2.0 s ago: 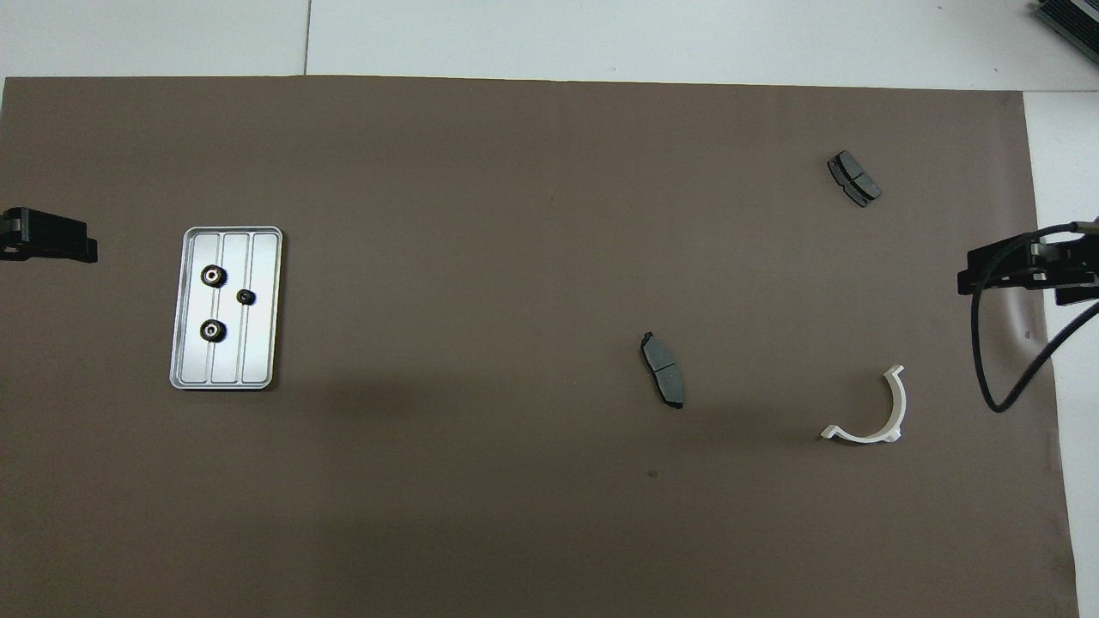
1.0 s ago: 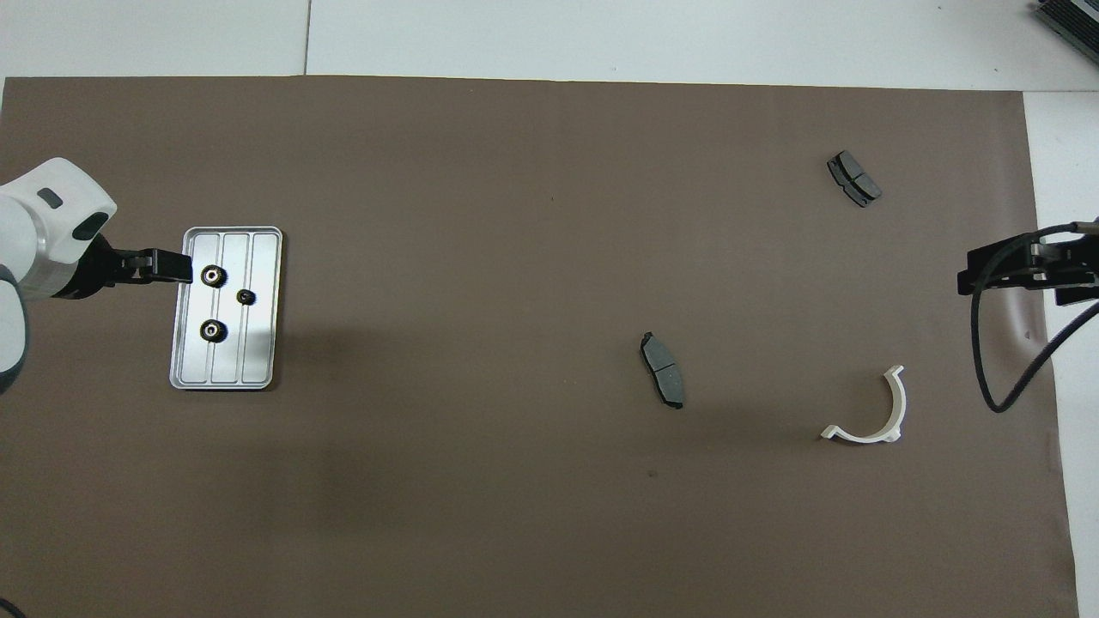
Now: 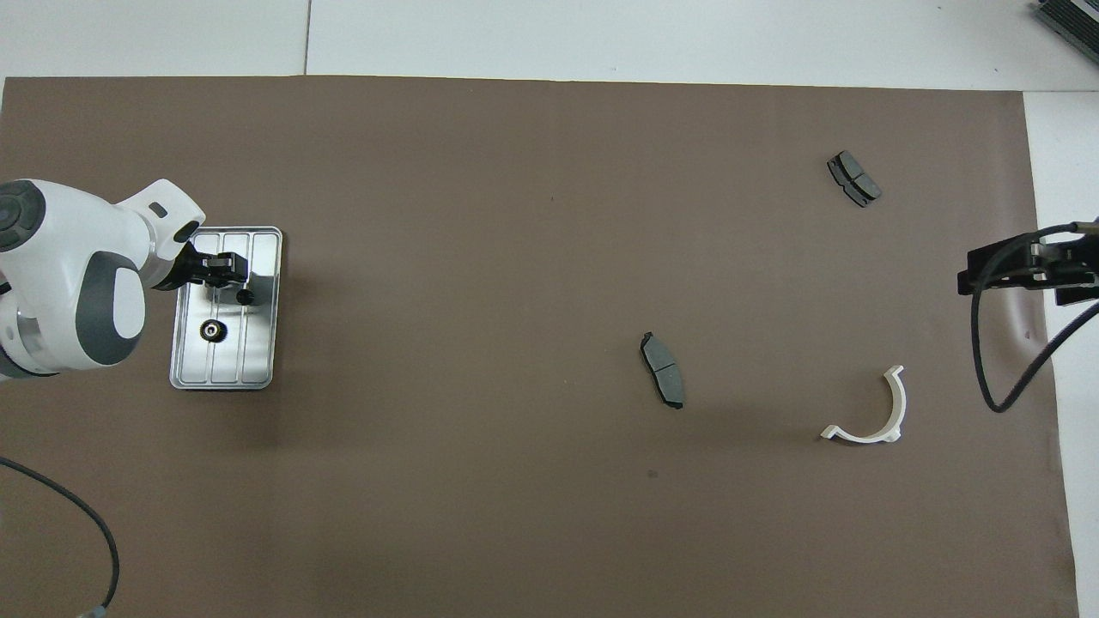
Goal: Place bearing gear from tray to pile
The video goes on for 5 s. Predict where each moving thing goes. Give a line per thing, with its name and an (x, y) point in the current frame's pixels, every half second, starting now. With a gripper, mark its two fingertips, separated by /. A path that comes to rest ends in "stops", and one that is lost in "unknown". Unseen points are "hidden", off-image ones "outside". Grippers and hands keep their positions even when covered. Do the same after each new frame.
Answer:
black bearing gear with silver centre: (213, 275) (213, 275) (215, 267) (308, 261) (410, 273) hidden (536, 335) (536, 335) (536, 335) hidden hidden
robot's left gripper: (240, 272)/(197, 274) (234, 268)/(203, 270) (228, 267)/(207, 268) (265, 236)/(243, 240) (465, 283)/(442, 287) (546, 324)/(523, 327) (533, 289)/(480, 300) (337, 243)/(294, 249) (264, 274)/(223, 274) (262, 294)/(226, 294) (251, 293)/(229, 294)
robot's right gripper: (1058, 292)/(967, 283) (1058, 292)/(967, 283) (1058, 292)/(967, 283) (1062, 278)/(971, 268) (1059, 283)/(968, 273) (1049, 285)/(960, 276) (984, 269)/(898, 266) (738, 265)/(665, 256) (625, 296)/(559, 292) (575, 320)/(516, 318) (568, 326)/(509, 326)

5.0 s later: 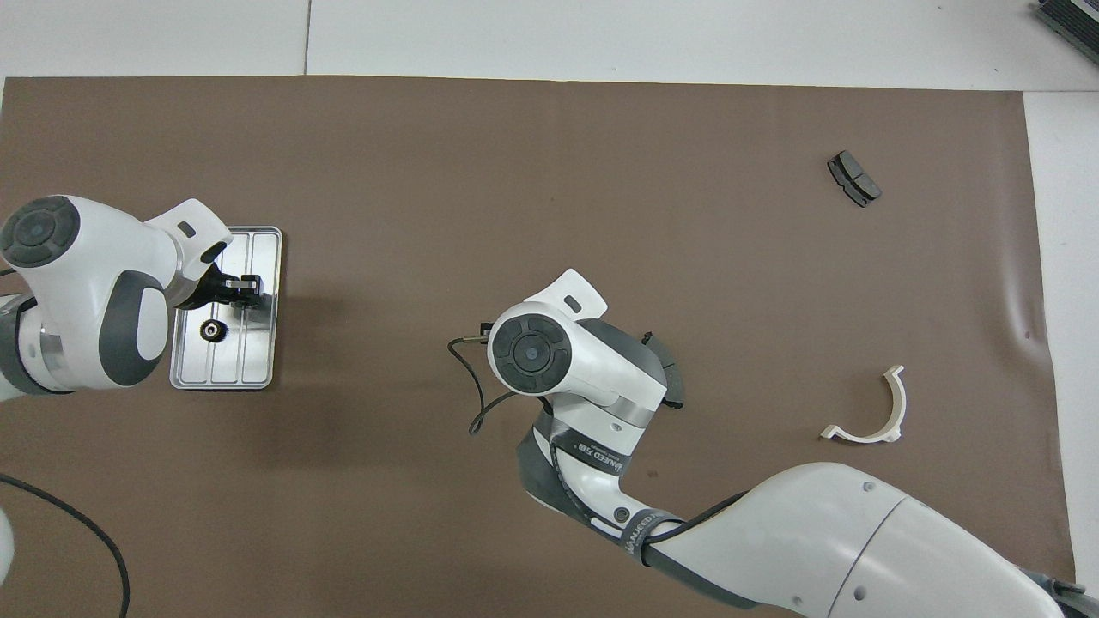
small black bearing gear: (246, 297) (246, 297) (246, 297) (253, 271) (307, 268) (325, 270) hidden hidden (519, 311) stops
robot's left gripper: (251, 293)/(229, 294) (249, 296)/(234, 296) (247, 288)/(231, 288) (274, 263)/(257, 264) (319, 266)/(303, 269) (415, 279)/(399, 283) (522, 304)/(506, 308) (542, 296)/(483, 310) (364, 248)/(304, 265) (243, 281)/(181, 285) (246, 316)/(188, 319)
robot's right gripper: (568, 326)/(509, 326) (562, 334)/(515, 334) (555, 332)/(519, 332) (550, 329)/(518, 329) (546, 327)/(525, 326) (602, 283)/(579, 280) (744, 237)/(720, 236) (805, 267)/(783, 267) (823, 284)/(800, 286) (817, 263)/(757, 263) (687, 276)/(624, 267)

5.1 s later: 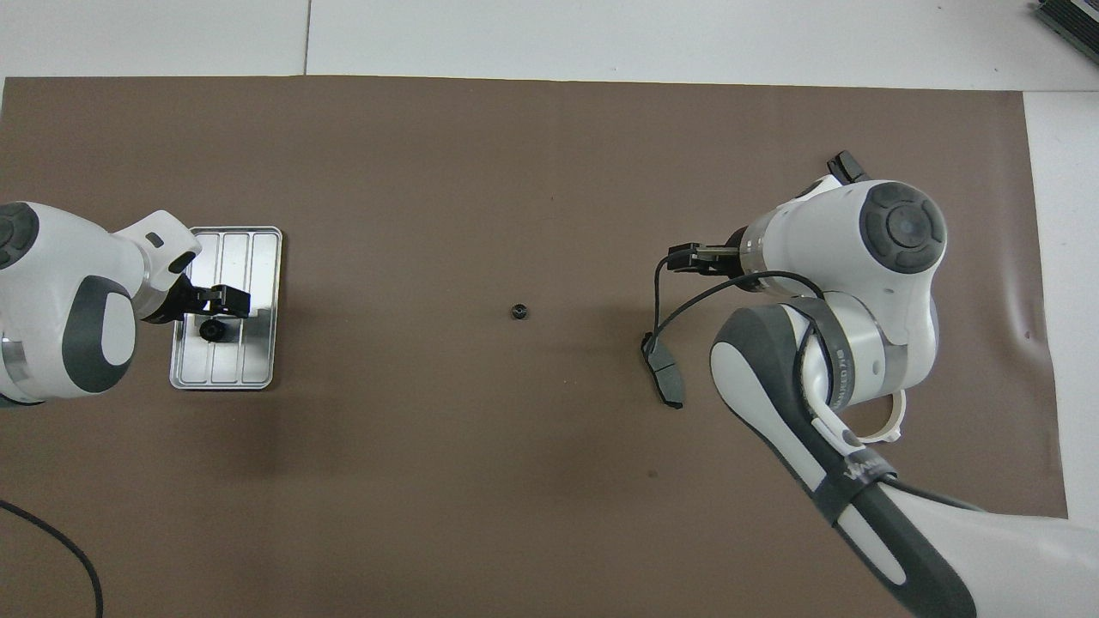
small black bearing gear: (519, 311) hidden hidden hidden hidden hidden hidden hidden hidden (738, 223) hidden
black bearing gear with silver centre: (213, 330) (213, 330) (220, 323) (244, 301) (427, 307) (451, 297) (476, 294) stops
robot's left gripper: (245, 318)/(190, 320) (227, 320)/(204, 321) (227, 308)/(204, 310) (313, 285)/(290, 289) (431, 296)/(408, 301) (460, 284)/(438, 289) (490, 279)/(457, 290) (419, 239)/(376, 257) (188, 231)/(131, 247) (113, 292)/(34, 303) (158, 312)/(78, 314)
robot's right gripper: (662, 279)/(598, 270) (566, 302)/(506, 294) (552, 305)/(498, 300) (542, 303)/(507, 300) (533, 302)/(516, 301) (544, 293)/(529, 291) (634, 248)/(617, 247) (744, 201)/(728, 200) (756, 208)/(741, 207) (766, 214)/(726, 211) (708, 223)/(647, 216)

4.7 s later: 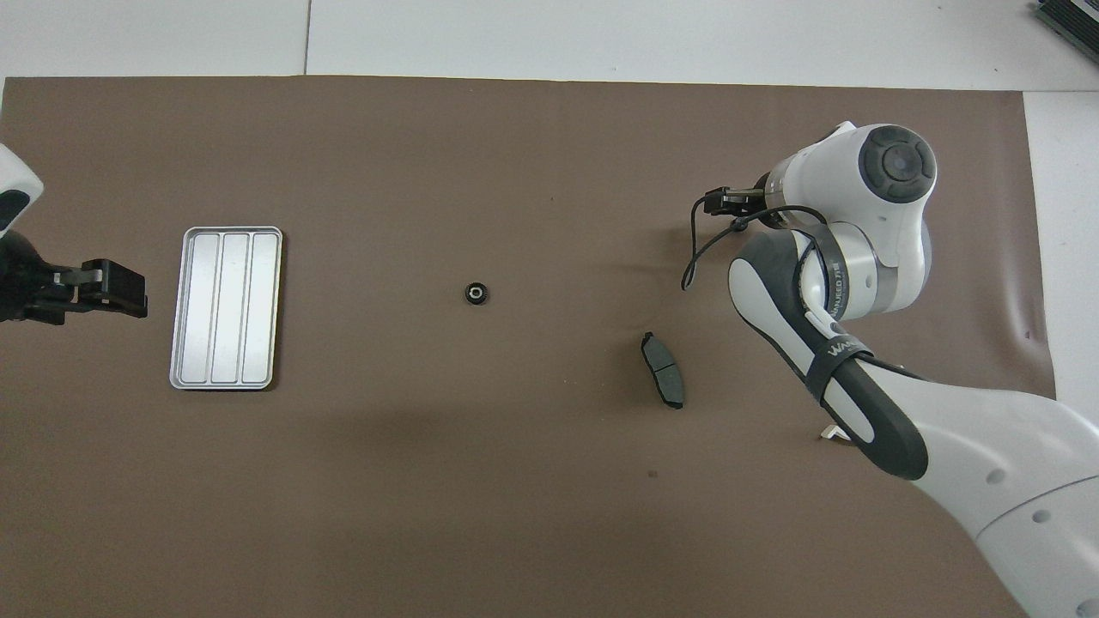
robot's left gripper: (147, 308)/(70, 314) (161, 309)/(68, 310) (158, 304)/(64, 305) (171, 294)/(80, 296) stops
robot's right gripper: (763, 210)/(705, 206) (644, 249)/(581, 239) (542, 284)/(480, 274) (512, 284)/(451, 279) (513, 291)/(457, 291) (503, 297)/(456, 297) (493, 295)/(466, 295) (493, 285)/(472, 285) (599, 240)/(575, 237) (760, 260)/(736, 260) (781, 300)/(760, 300)

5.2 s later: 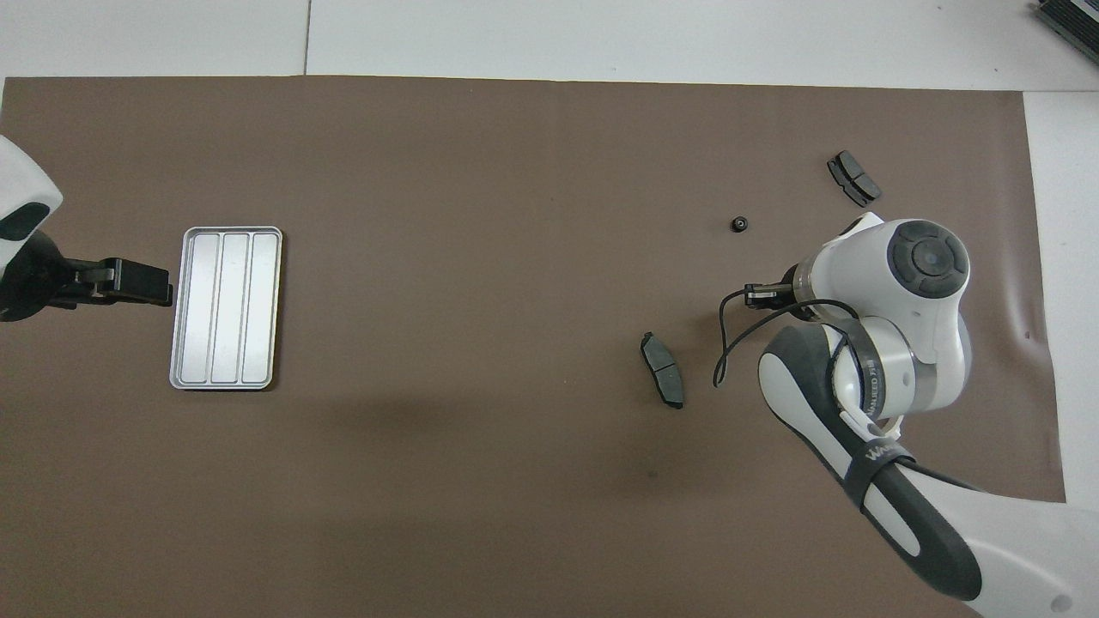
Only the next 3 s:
robot's right gripper: (784, 309)/(758, 309) (815, 284)/(754, 279) (912, 249)/(840, 235) (1025, 268)/(937, 251) (1042, 284)/(950, 269) (1048, 292)/(956, 276) (1059, 294)/(966, 278)

